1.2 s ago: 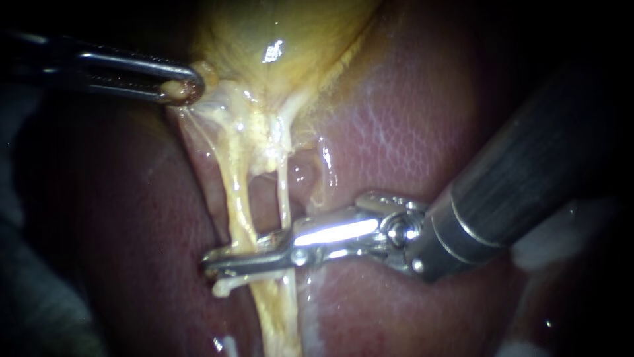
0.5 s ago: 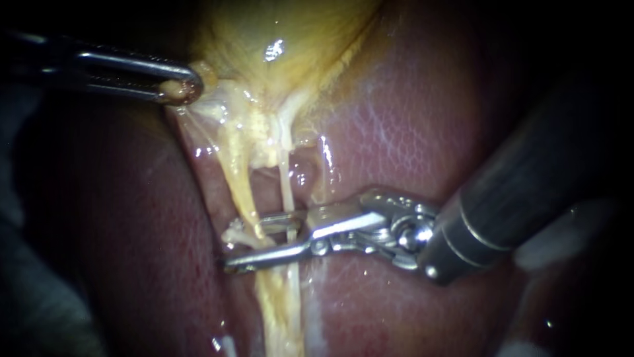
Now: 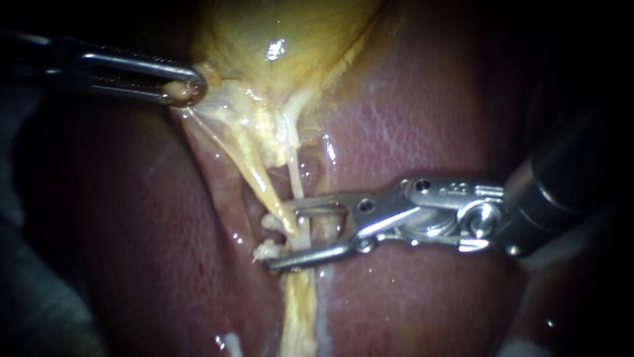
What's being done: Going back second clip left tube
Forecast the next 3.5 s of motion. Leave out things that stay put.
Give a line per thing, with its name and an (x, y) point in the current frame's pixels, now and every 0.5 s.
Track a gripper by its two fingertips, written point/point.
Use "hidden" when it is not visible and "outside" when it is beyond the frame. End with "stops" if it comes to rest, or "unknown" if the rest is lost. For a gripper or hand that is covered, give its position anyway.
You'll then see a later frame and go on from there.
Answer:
white plastic clip: (282, 226) (260, 236) (238, 245) (240, 243) (241, 243) (241, 243) (243, 244) (254, 249)
white plastic clip: (277, 250) (260, 257) (243, 265) (244, 266) (245, 266) (246, 266) (248, 267) (258, 271)
yellowish tissue tube: (290, 231) (266, 235) (242, 239) (243, 239) (244, 239) (244, 239) (246, 240) (257, 245)
left gripper: (205, 84)/(198, 100) (202, 82)/(195, 99) (199, 80)/(192, 97) (200, 80)/(193, 97) (200, 80)/(193, 97) (199, 80)/(192, 97) (203, 83)/(196, 99) (218, 91)/(210, 107)
right gripper: (265, 212)/(267, 268) (239, 220)/(237, 277) (213, 227)/(206, 286) (215, 223)/(214, 279) (244, 220)/(246, 279) (288, 211)/(292, 274) (358, 179)/(360, 249) (382, 165)/(382, 235)

